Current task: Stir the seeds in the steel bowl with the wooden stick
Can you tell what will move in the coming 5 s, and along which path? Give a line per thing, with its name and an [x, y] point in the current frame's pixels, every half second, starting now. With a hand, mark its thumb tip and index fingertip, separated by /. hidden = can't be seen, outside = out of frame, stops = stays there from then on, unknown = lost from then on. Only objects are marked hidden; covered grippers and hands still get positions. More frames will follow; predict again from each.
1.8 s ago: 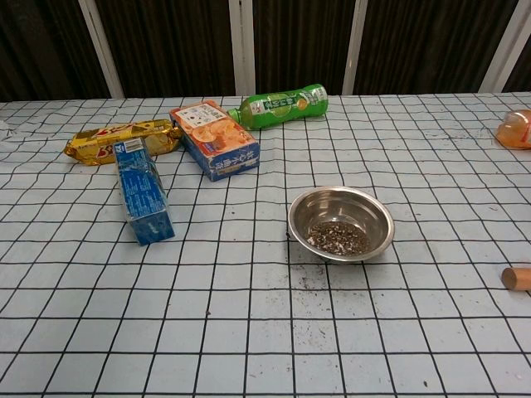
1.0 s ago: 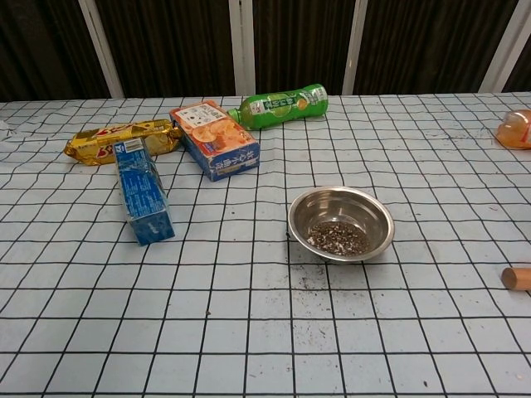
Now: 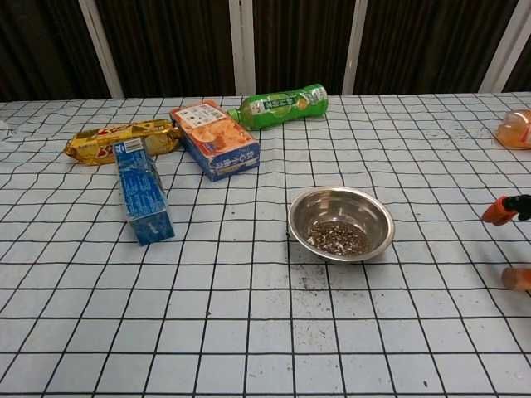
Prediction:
wooden stick: [518, 279] [518, 279] [518, 279] [518, 279] [518, 280] [518, 279] [517, 260] [516, 206] hidden [525, 199] [491, 147]
right robot hand: [526, 281]/[485, 218] [529, 292]/[497, 240] [529, 298]/[513, 257] [529, 298]/[517, 265] [529, 297]/[516, 269] [529, 294]/[515, 270] [526, 278]/[511, 251] [522, 225]/[511, 196] outside outside outside

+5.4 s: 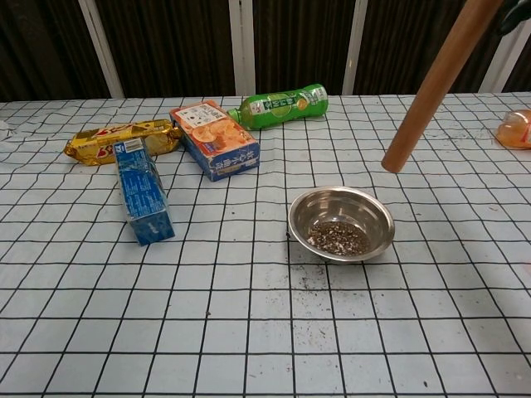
wooden stick: [446, 78] [395, 91] [378, 121] [368, 142] [368, 136] [371, 135] [375, 125] [420, 83] hidden [526, 219] [526, 219]
right robot hand: outside [438, 0]/[455, 0] [404, 50]/[417, 26] [381, 83]/[396, 50] [379, 78]/[395, 42] [380, 79]/[398, 42] [385, 69]/[403, 33] [449, 16]/[463, 0] outside outside outside

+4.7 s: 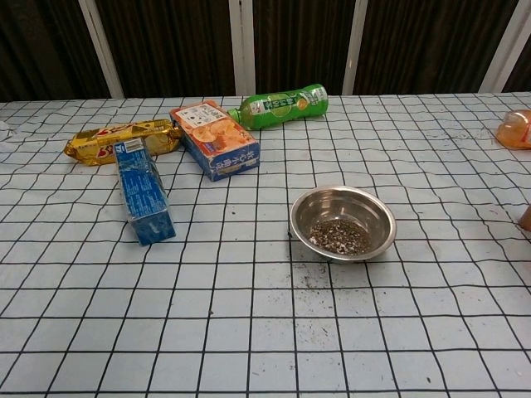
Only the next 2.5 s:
wooden stick: [526, 219] [527, 218] [527, 219] [527, 235] [526, 293] [526, 293]

